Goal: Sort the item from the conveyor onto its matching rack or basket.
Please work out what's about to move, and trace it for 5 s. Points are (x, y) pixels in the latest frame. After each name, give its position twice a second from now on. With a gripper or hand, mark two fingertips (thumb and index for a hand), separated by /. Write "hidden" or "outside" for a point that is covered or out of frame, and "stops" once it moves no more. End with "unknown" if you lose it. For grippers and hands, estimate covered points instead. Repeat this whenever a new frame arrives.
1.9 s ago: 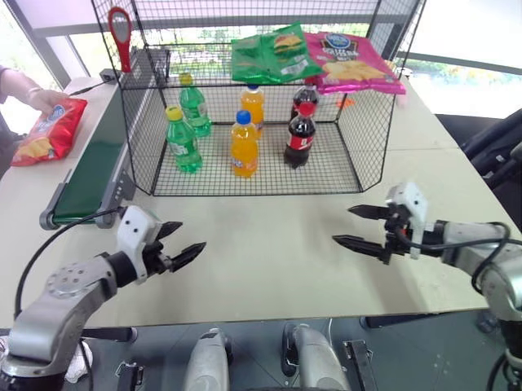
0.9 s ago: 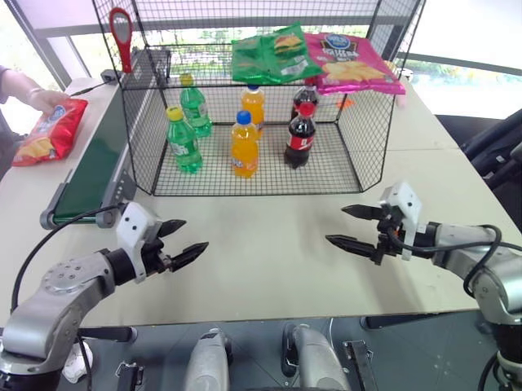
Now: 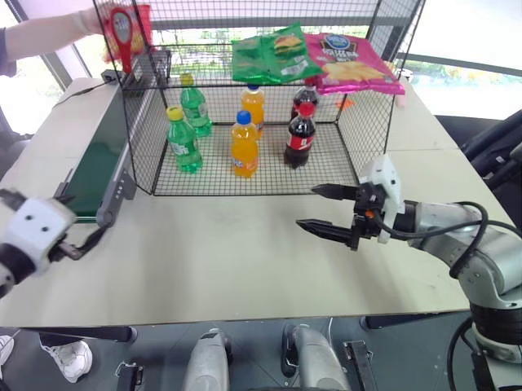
red chip bag: (129, 34) (139, 66) (127, 83) (116, 105) (100, 130) (78, 159) (71, 161) (57, 152) (75, 141) (117, 140) (160, 139)
left gripper: (75, 196)/(108, 226) (24, 204)/(62, 187) (50, 172)/(80, 193) (54, 166)/(83, 195) (54, 166)/(83, 194) (57, 167)/(83, 192) (67, 169)/(77, 177) (56, 150)/(61, 153) (59, 133)/(64, 136) (93, 123)/(98, 126) (127, 113)/(132, 116)
right gripper: (311, 189)/(295, 222) (308, 190)/(294, 224) (311, 194)/(296, 227) (312, 197)/(297, 231) (312, 196)/(296, 231) (312, 196)/(296, 230) (312, 194)/(295, 228) (314, 193)/(296, 226) (301, 176)/(285, 212) (277, 152)/(263, 193) (253, 127)/(240, 175)
human hand: (107, 32)/(120, 14) (57, 72)/(67, 51) outside outside outside outside outside outside outside outside outside

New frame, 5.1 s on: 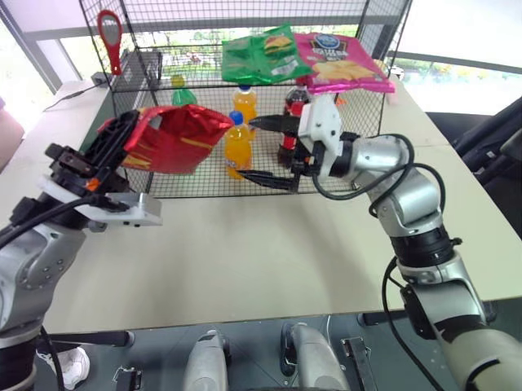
red chip bag: (169, 139) (181, 142) (192, 152) (203, 166) (206, 166) (212, 169) (214, 160) (163, 37) (144, 51) (189, 62) (197, 53)
left gripper: (134, 111)/(139, 114) (149, 113)/(154, 116) (154, 126)/(161, 132) (150, 137)/(166, 170) (170, 122)/(183, 160) (192, 158)/(196, 176) (194, 156)/(195, 159) (114, 23)/(118, 39) (128, 34)/(132, 38) (177, 76)/(182, 78) (174, 39)/(179, 45)
right gripper: (248, 122)/(236, 171) (232, 126)/(221, 153) (223, 131)/(215, 143) (222, 133)/(215, 142) (216, 146)/(208, 156) (214, 149)/(206, 163) (230, 147)/(223, 187) (319, 126)/(305, 172) (369, 96)/(346, 138) (377, 100)/(348, 143) (377, 98)/(347, 139)

